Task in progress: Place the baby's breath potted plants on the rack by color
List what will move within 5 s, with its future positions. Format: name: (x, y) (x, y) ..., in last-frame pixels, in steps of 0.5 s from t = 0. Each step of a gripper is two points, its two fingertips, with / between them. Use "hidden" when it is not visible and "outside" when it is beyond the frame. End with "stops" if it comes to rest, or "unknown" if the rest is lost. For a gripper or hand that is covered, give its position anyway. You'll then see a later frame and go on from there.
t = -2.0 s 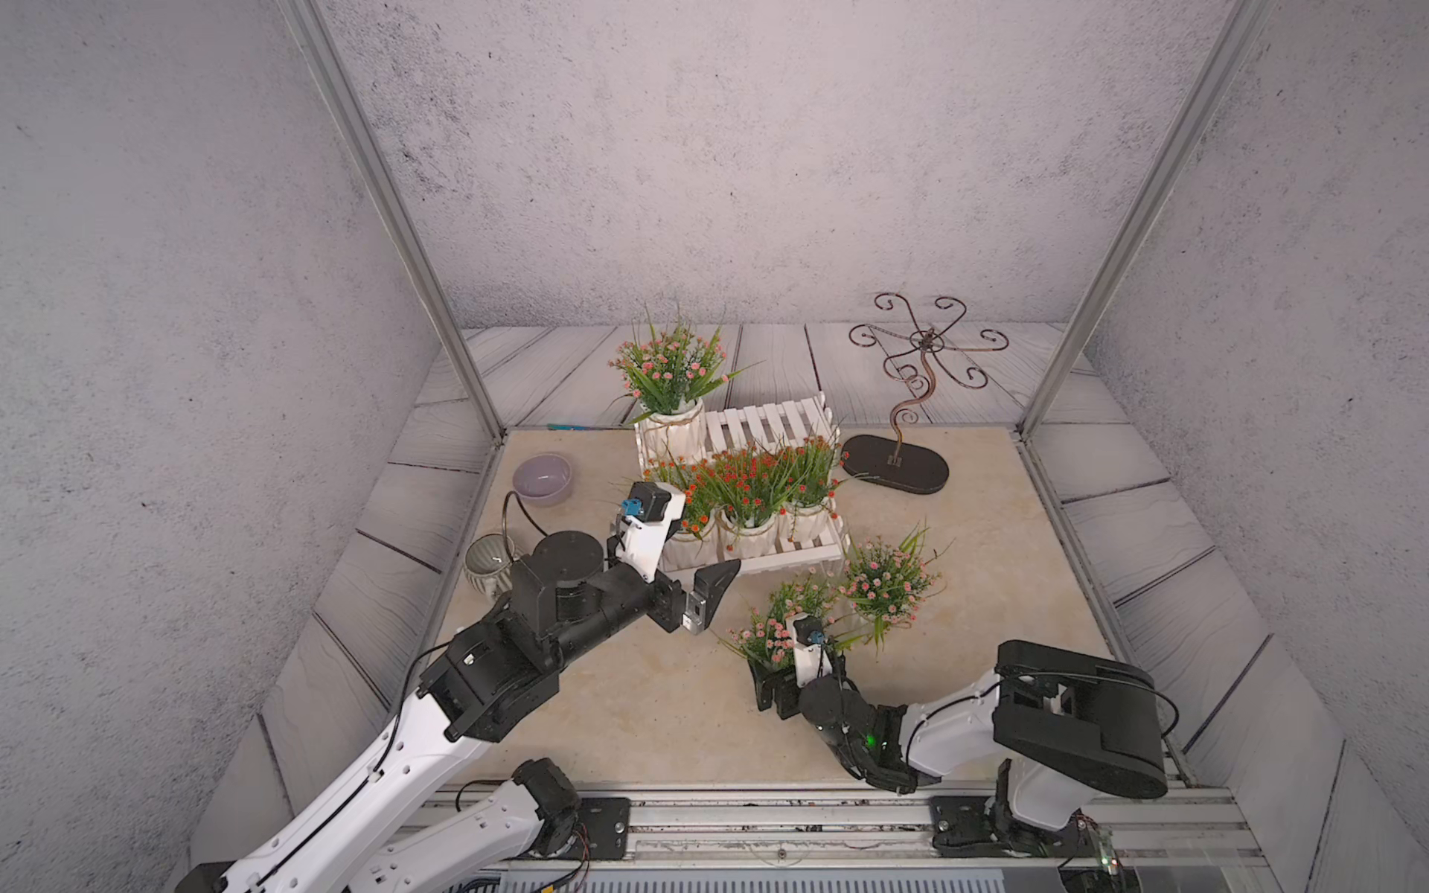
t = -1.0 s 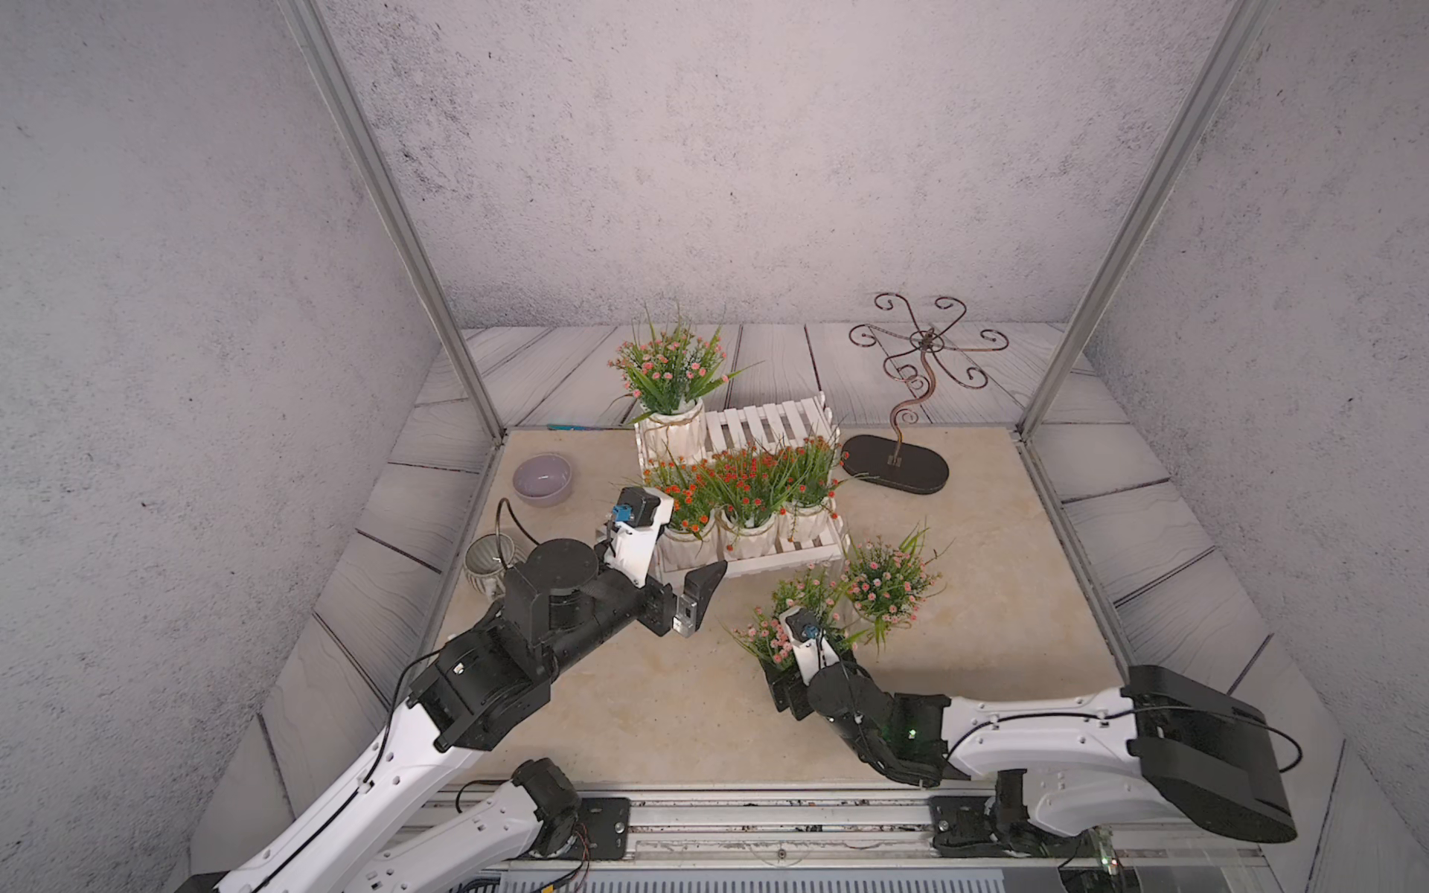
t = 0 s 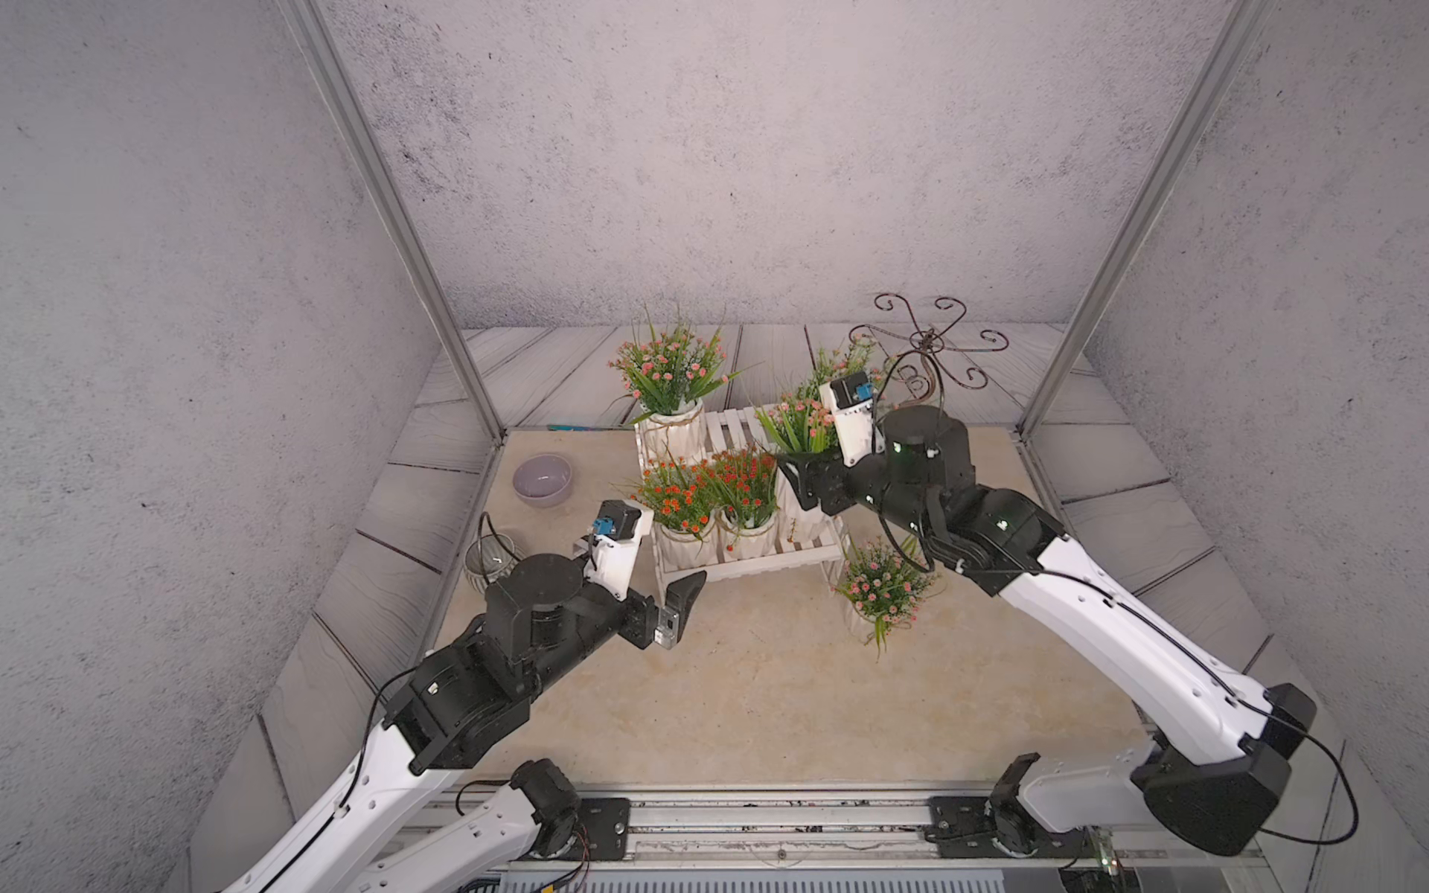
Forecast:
pink-flowered plant in white pot: (808, 438) (770, 344) (754, 359) (738, 370) stops
robot's left gripper: (642, 540)/(704, 575) (650, 550)/(710, 584) (652, 554)/(712, 587) (651, 555)/(711, 588) (651, 559)/(710, 593) (651, 561)/(710, 593) (656, 562)/(715, 594) (680, 567)/(737, 596) stops
robot's right gripper: (782, 456)/(833, 435) (745, 357)/(792, 339) (731, 374)/(772, 354) (706, 390)/(743, 366) (694, 405)/(733, 377) (704, 422)/(746, 391) (787, 453)/(834, 424) (859, 581)/(914, 565) (862, 649)/(919, 646) (850, 607)/(906, 608) (844, 591)/(900, 595)

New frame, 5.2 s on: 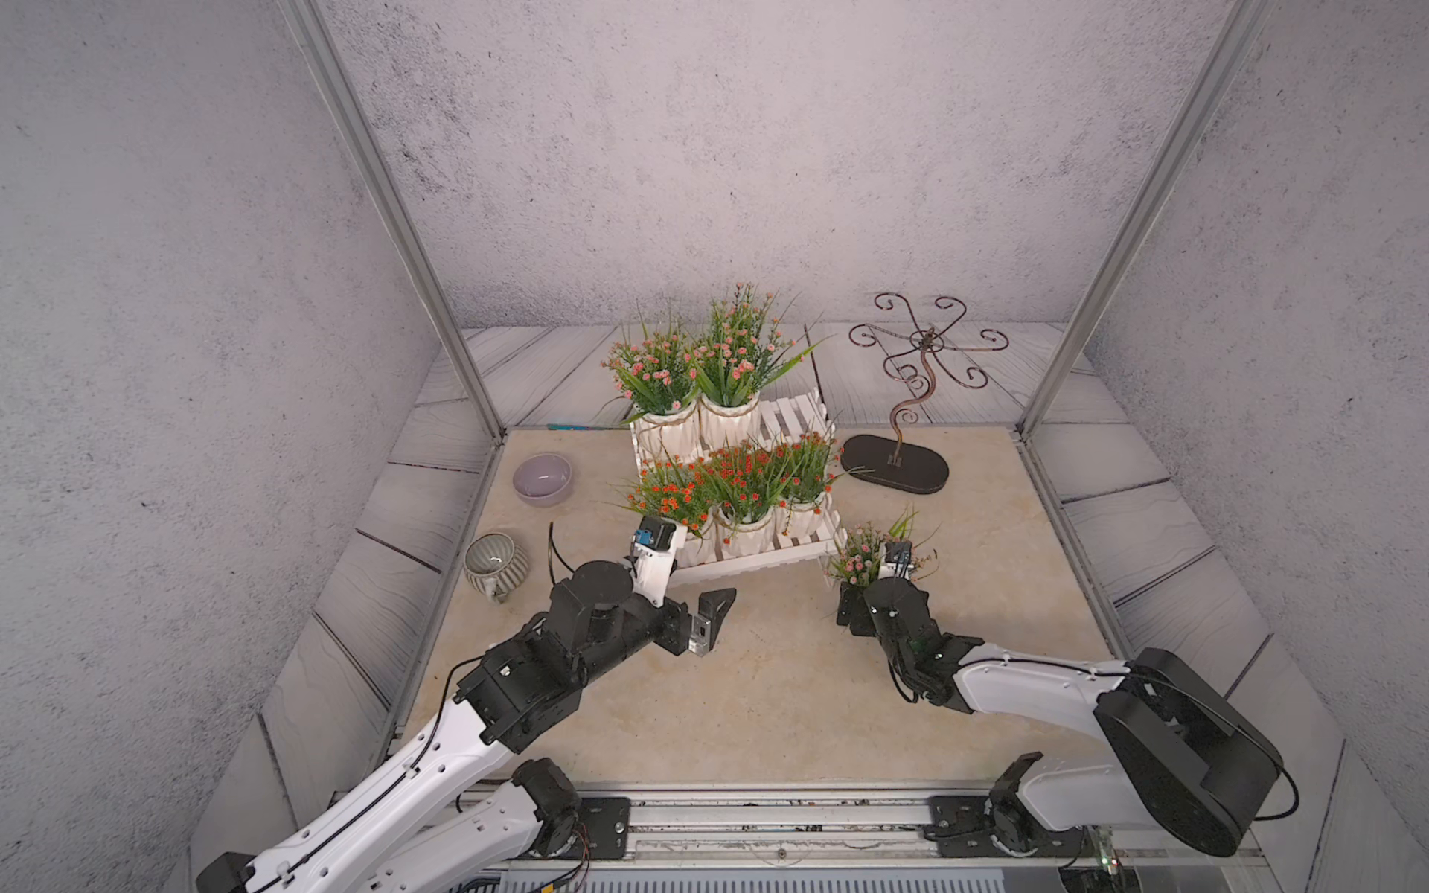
pink-flowered plant in white pot: (873, 572) (887, 568) (876, 548) (853, 514) (822, 443) (813, 384) (803, 365) stops
robot's right gripper: (844, 585)/(897, 590) (864, 587)/(914, 585) (862, 576)/(912, 563) (841, 551)/(886, 529) (809, 461)/(855, 438) (801, 414)/(847, 397) (783, 388)/(827, 372) stops

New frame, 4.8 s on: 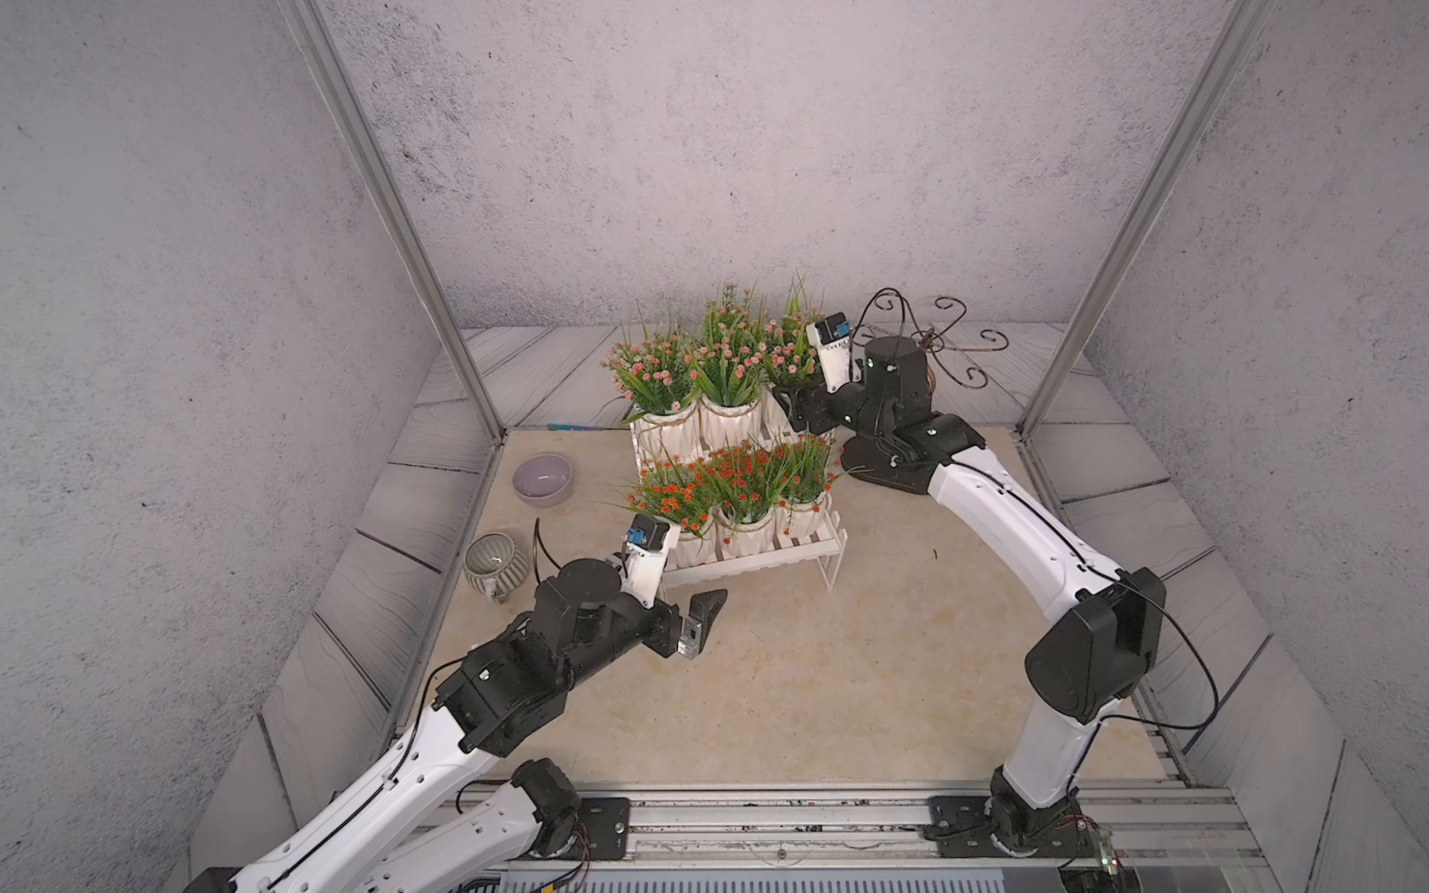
robot's left gripper: (667, 562)/(725, 594) (668, 561)/(726, 593) (671, 562)/(728, 593) (671, 562)/(728, 593) (623, 551)/(685, 563) (539, 596)/(597, 569) (522, 568)/(582, 553) (547, 559)/(604, 558) (556, 554)/(611, 555) stops
robot's right gripper: (775, 390)/(817, 372) (776, 391)/(818, 373) (775, 395)/(820, 376) (786, 411)/(837, 387) (906, 444)/(966, 433) (943, 503)/(1002, 508) (938, 531)/(993, 538) (937, 537)/(992, 542) (946, 539)/(1001, 546) (932, 540)/(985, 541) (927, 543)/(980, 543)

